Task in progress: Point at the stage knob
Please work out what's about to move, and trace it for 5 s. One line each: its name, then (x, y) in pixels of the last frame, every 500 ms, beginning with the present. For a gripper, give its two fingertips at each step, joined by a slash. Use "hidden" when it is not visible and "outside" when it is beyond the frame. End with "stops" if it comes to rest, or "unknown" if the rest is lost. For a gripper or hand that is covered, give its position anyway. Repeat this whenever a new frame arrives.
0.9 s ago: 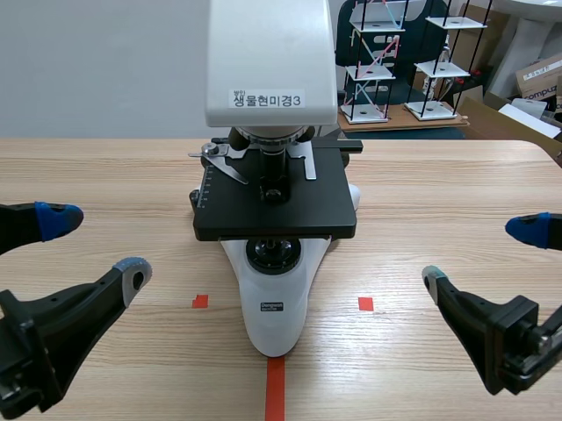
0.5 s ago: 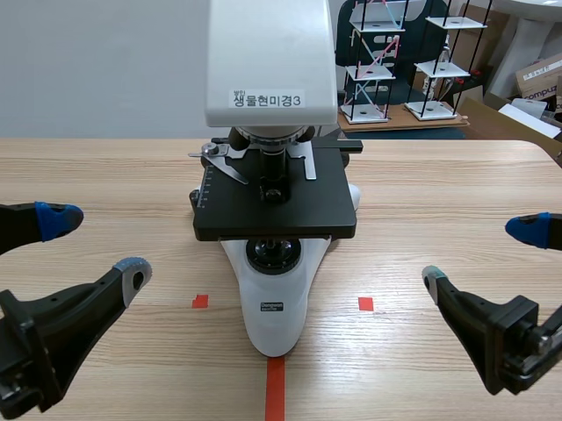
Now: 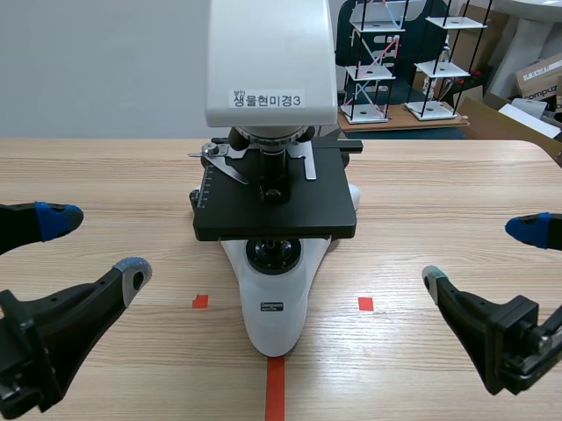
robot's right gripper: (444, 276)/(524, 230) (445, 275)/(524, 231) (488, 252)/(488, 252) (456, 278)/(456, 277) (411, 246)/(411, 246) (383, 214)/(383, 214) (378, 214)/(378, 214) stops

